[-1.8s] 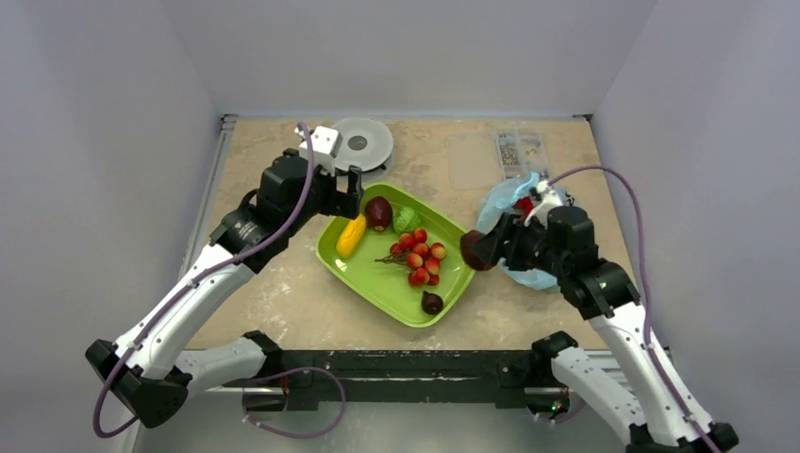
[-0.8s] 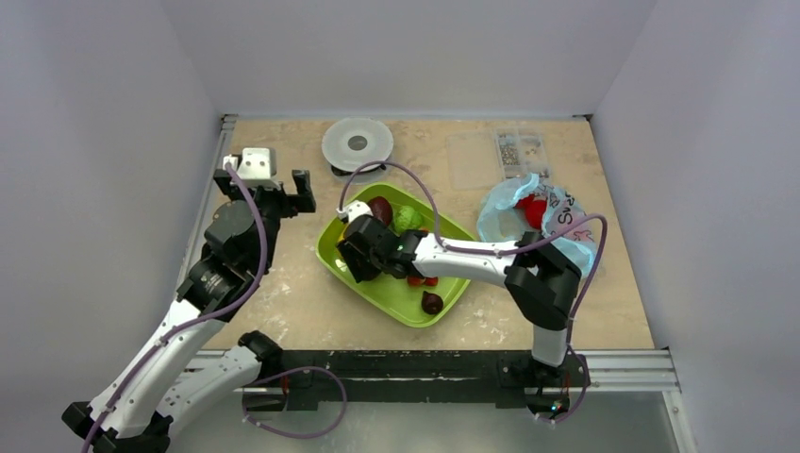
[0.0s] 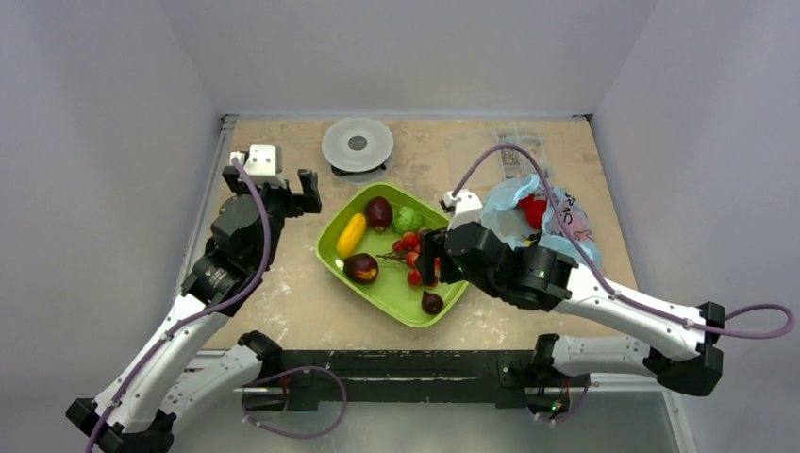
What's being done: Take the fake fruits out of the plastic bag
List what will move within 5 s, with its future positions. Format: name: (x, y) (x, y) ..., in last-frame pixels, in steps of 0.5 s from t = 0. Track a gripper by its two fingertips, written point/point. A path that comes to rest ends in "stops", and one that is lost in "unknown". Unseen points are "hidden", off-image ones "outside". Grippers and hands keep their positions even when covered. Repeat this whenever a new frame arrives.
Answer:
round red fruit: (536, 214) hidden (536, 209) hidden hidden hidden hidden hidden hidden (504, 237) (432, 266)
robot's left gripper: (268, 172)/(313, 173) (270, 173)/(314, 174) (274, 175)/(317, 176) (276, 176)/(319, 177) (279, 176)/(322, 179) (281, 176)/(323, 178) (283, 176)/(324, 179) stops
robot's right gripper: (415, 262)/(441, 254) (506, 247)/(520, 253) (520, 220)/(530, 228) (515, 208)/(525, 214) (527, 210)/(547, 224) (523, 206)/(547, 219) (529, 206)/(555, 221) (531, 206)/(548, 215) (526, 205)/(544, 215) (514, 224)/(531, 234) (435, 269)/(449, 268)

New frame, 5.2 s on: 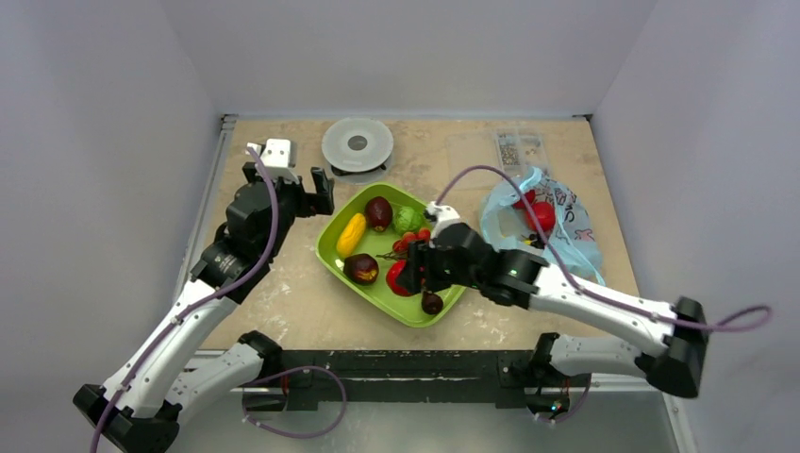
round red fruit: (540, 216) (540, 216) (540, 216) (540, 216) (540, 216) hidden hidden hidden hidden (502, 239) (453, 270)
robot's right gripper: (400, 279)/(418, 275) (385, 284)/(405, 276) (375, 285)/(407, 270) (441, 255)/(463, 253) (513, 246)/(532, 260) (520, 214)/(534, 226) (524, 218)/(545, 234) (527, 209)/(546, 222) (531, 200)/(548, 211) (500, 241)/(518, 251) (443, 275)/(462, 277)

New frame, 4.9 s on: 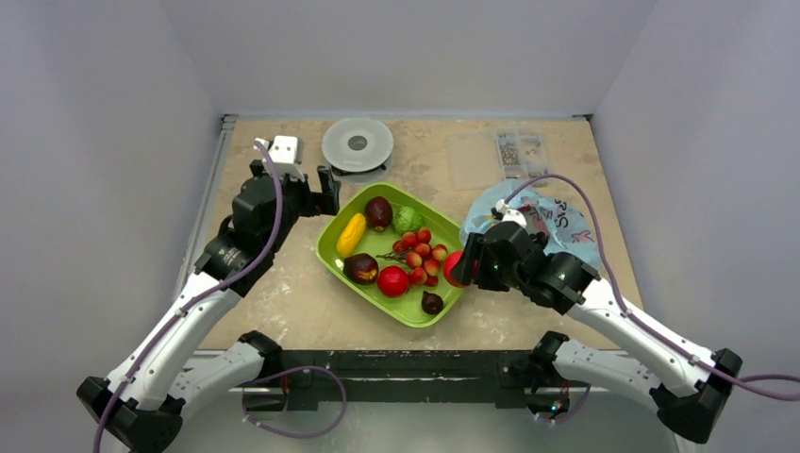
round red fruit: (460, 268) (440, 277) (445, 281) stops
red pomegranate-like fruit: hidden (527, 203) (529, 204) (529, 204) (529, 204) hidden hidden hidden hidden (524, 229) (507, 255)
robot's right gripper: (455, 273)/(474, 276) (438, 282)/(458, 281) (429, 281)/(464, 278) (456, 261)/(490, 262) (516, 246)/(529, 254) (514, 208)/(524, 218) (511, 199)/(530, 219) (510, 185)/(531, 204) (513, 190)/(528, 203) (523, 216)/(539, 230) (511, 250)/(527, 262)

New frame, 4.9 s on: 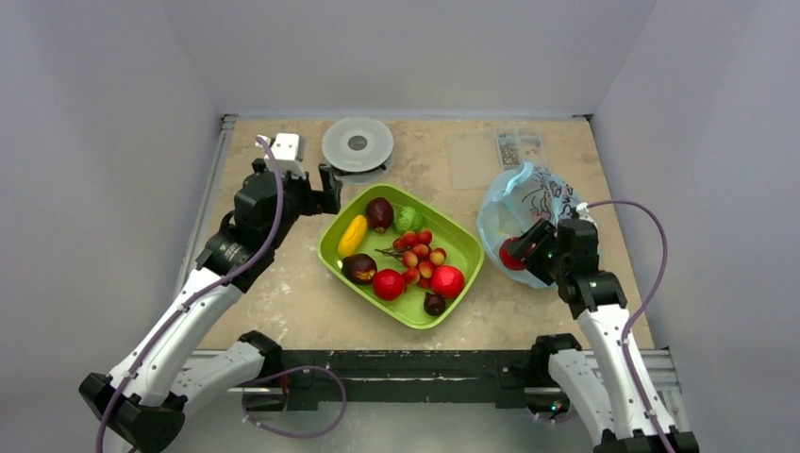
red pomegranate-like fruit: (515, 253) (472, 265) hidden hidden (376, 243) stops
robot's right gripper: (510, 248)/(525, 260) (481, 253)/(498, 257) (398, 267)/(418, 263) (370, 250)/(390, 244) (382, 242)/(420, 233) (507, 244)/(523, 251) (513, 224)/(519, 228) (491, 227)/(512, 235) (505, 240)/(533, 251) (516, 251)/(548, 267) (512, 240)/(539, 259)

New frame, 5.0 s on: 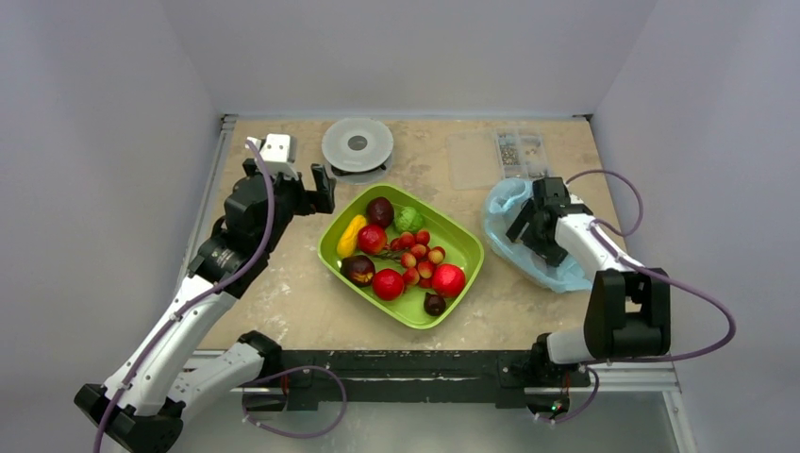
light blue plastic bag: (539, 237) (531, 232) (531, 235) (532, 235) (531, 234) (521, 228) (518, 225) (521, 228) (521, 228) (527, 229) (523, 237)
small yellow fruit: hidden (505, 230) hidden hidden (505, 235) (494, 229) (488, 228) (489, 230) (489, 230) (491, 231) (495, 246)
robot's left gripper: (291, 176)/(332, 179) (291, 176)/(332, 179) (293, 176)/(334, 180) (293, 176)/(334, 180) (295, 176)/(336, 180) (298, 177)/(339, 181) (368, 194)/(399, 206) (440, 225)/(472, 234) (459, 246)/(488, 242) (491, 254)/(491, 254) (491, 279)/(491, 279)
robot's right gripper: (515, 242)/(542, 260) (503, 220)/(530, 240) (506, 240)/(530, 257) (522, 214)/(531, 221) (506, 212)/(528, 222) (491, 223)/(515, 227) (484, 222)/(511, 230) (495, 218)/(523, 236) (503, 225)/(530, 244) (505, 225)/(522, 236) (508, 238)/(518, 244)

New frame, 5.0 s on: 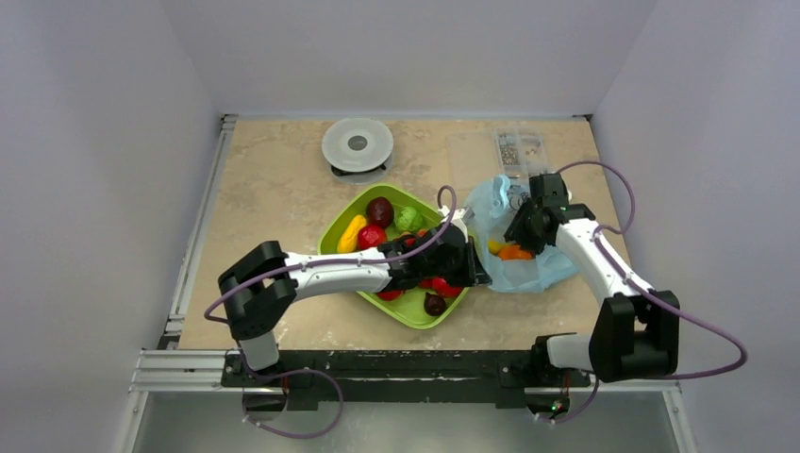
fake orange: (515, 252) (514, 260) (514, 257) (520, 240) (507, 246) (455, 286) (424, 299) (417, 300) stops
robot's left gripper: (491, 281)/(491, 281) (486, 292)/(486, 292) (482, 293)/(482, 293) (478, 270)/(492, 273) (414, 229)/(444, 236) (330, 173)/(369, 191) (296, 190)/(338, 206) (290, 186)/(333, 201) (293, 186)/(336, 201) (307, 189)/(348, 206) (341, 199)/(376, 224)
robot's right gripper: (508, 239)/(518, 246) (506, 251)/(535, 270) (505, 249)/(524, 266) (512, 215)/(532, 232) (511, 229)/(536, 242) (446, 287)/(471, 288) (402, 294)/(428, 289) (399, 301)/(433, 293) (389, 251)/(420, 243) (525, 204)/(547, 219) (498, 248)/(510, 257)

